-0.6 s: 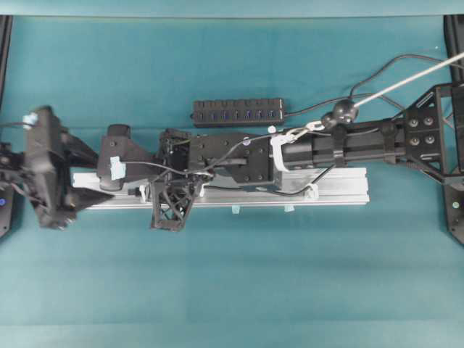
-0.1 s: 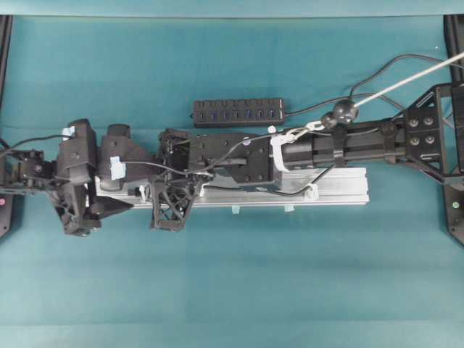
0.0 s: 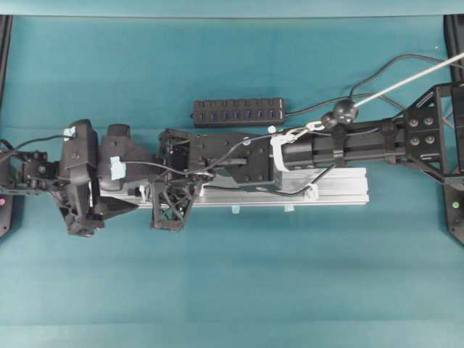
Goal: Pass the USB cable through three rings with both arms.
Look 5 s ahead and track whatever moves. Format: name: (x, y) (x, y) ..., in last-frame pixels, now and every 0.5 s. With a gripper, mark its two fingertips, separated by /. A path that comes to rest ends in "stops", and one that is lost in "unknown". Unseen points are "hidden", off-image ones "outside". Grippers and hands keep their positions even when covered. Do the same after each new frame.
black USB cable: (318, 179) (317, 180) (317, 180) (317, 180) (317, 180) (316, 180) (316, 180) (314, 182) (311, 185) stops
robot's left gripper: (136, 177)/(139, 210) (134, 179)/(136, 210) (132, 178)/(134, 207) (135, 179)/(137, 207) (140, 188)/(140, 199) (140, 189)/(140, 200) (134, 190)/(135, 201) (119, 188)/(119, 199) (107, 182)/(107, 194) (103, 178)/(102, 190) (104, 176)/(104, 188)
robot's right gripper: (149, 196)/(149, 195) (147, 196)/(147, 194) (147, 196)/(147, 194) (147, 196)/(147, 194) (146, 196)/(146, 194) (147, 197)/(147, 194) (152, 221)/(155, 173) (156, 210)/(159, 162) (183, 201)/(186, 153) (222, 199)/(224, 149) (245, 196)/(247, 149)

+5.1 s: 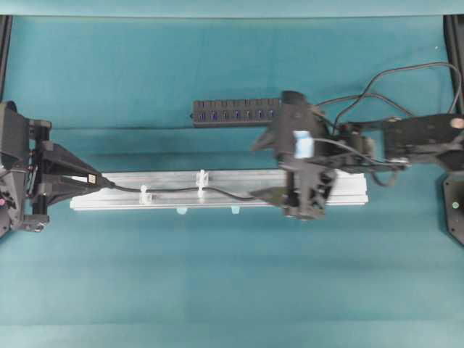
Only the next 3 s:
robot's right gripper: (250, 196)/(252, 150) (282, 201)/(282, 154) (291, 202)/(292, 156) stops

